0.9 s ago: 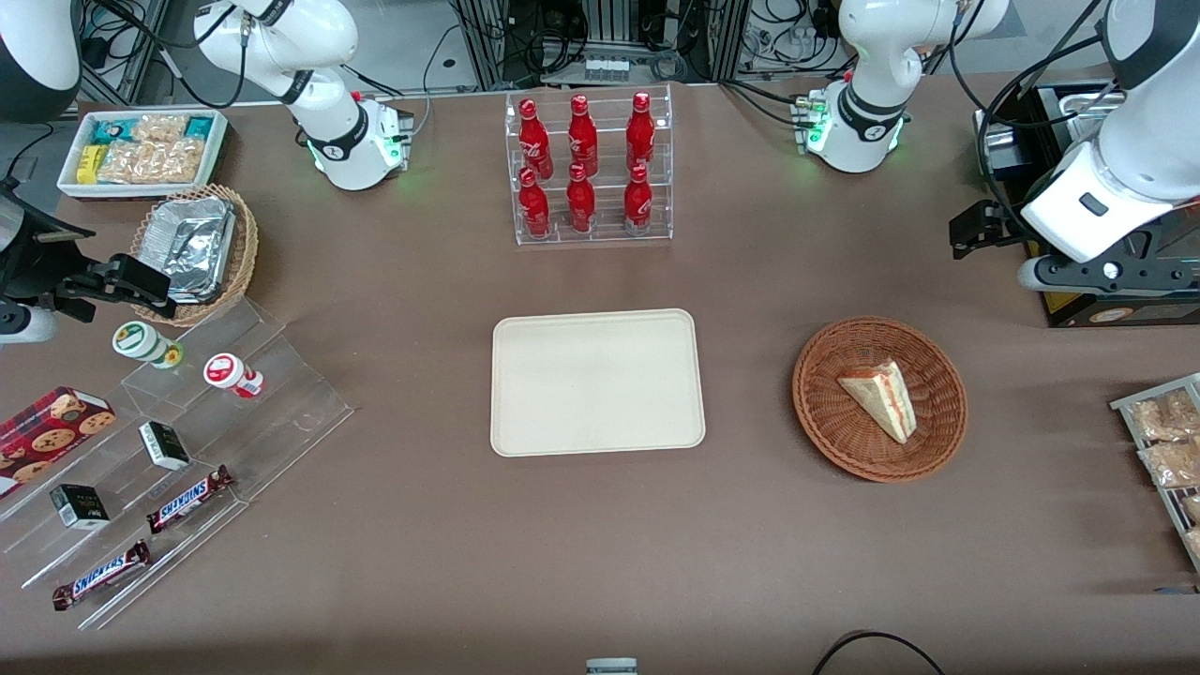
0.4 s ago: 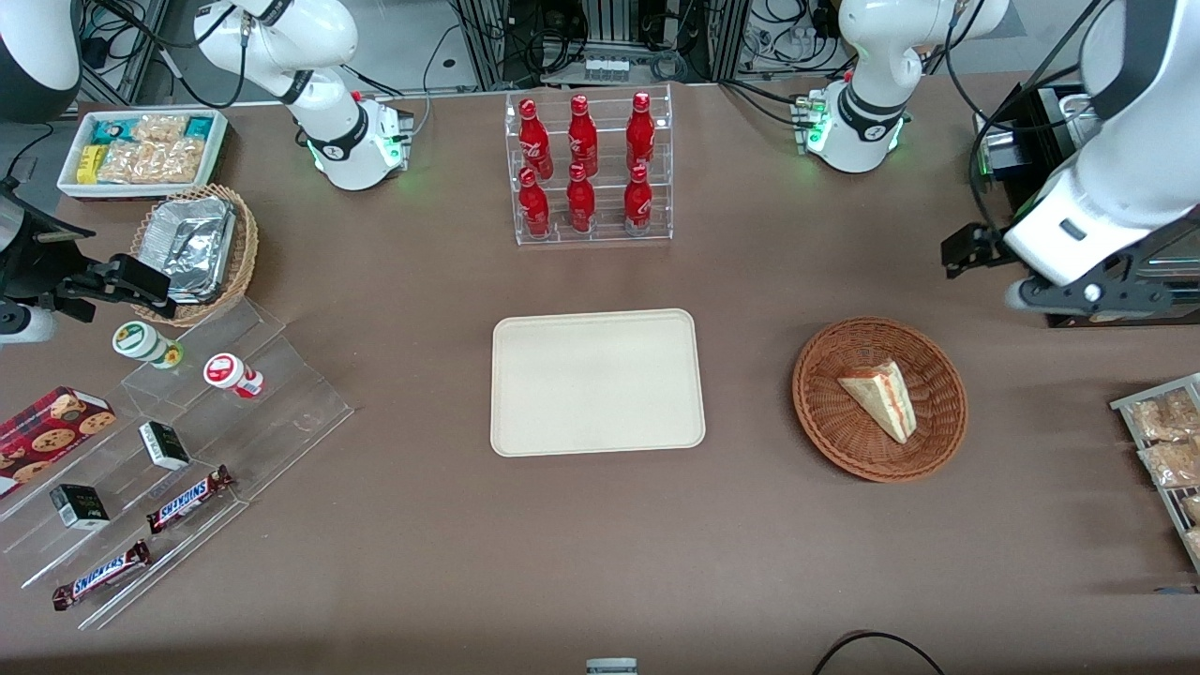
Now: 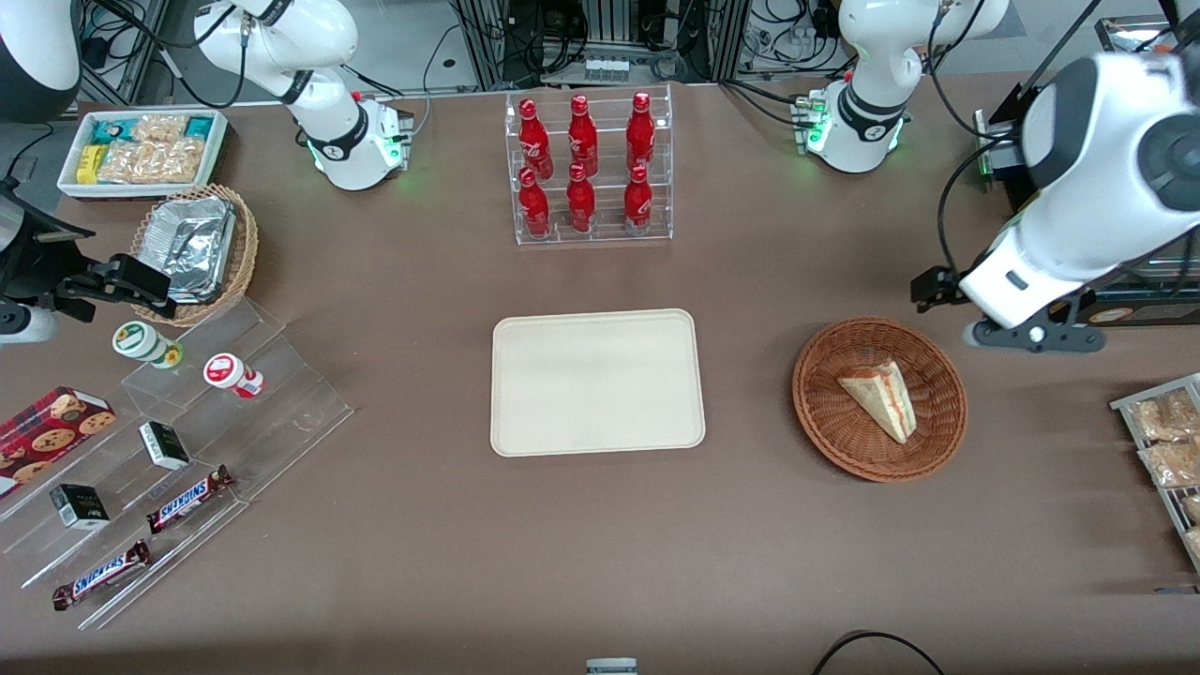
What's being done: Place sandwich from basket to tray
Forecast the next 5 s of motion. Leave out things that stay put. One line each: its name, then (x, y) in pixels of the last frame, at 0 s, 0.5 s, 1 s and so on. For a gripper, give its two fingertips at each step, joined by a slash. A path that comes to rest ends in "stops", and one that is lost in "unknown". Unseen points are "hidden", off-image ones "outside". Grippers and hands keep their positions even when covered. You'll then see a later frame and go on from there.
triangular sandwich: (883, 399) (883, 399) (883, 399) (883, 399) (883, 399) (883, 399) (883, 399) (883, 399) (882, 403) (851, 405) (757, 403)
gripper: (921, 308)/(990, 312) (878, 351)/(937, 356) (869, 363)/(925, 365) (872, 381)/(921, 361) (869, 390)/(907, 359) (866, 389)/(904, 358) (859, 396)/(894, 365) (866, 392)/(886, 374) (879, 389)/(888, 381) (849, 384)/(858, 379) (753, 375)/(763, 372)

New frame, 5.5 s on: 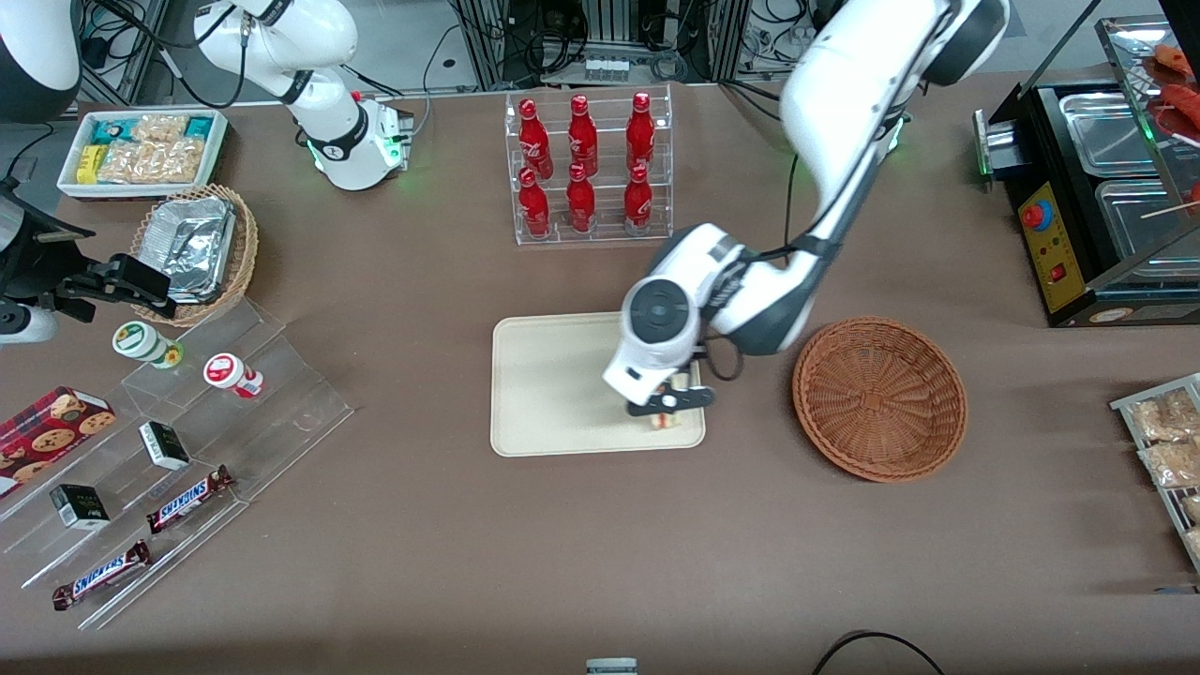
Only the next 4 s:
triangular sandwich: (662, 401) (610, 392) (602, 388) stops
gripper: (658, 366)/(668, 364) (600, 357)/(610, 355) (593, 362)/(603, 360) (594, 365)/(604, 363) (571, 370)/(614, 360) (562, 356)/(617, 345) (612, 366)/(671, 357) (769, 383)/(835, 383) (870, 355)/(939, 360)

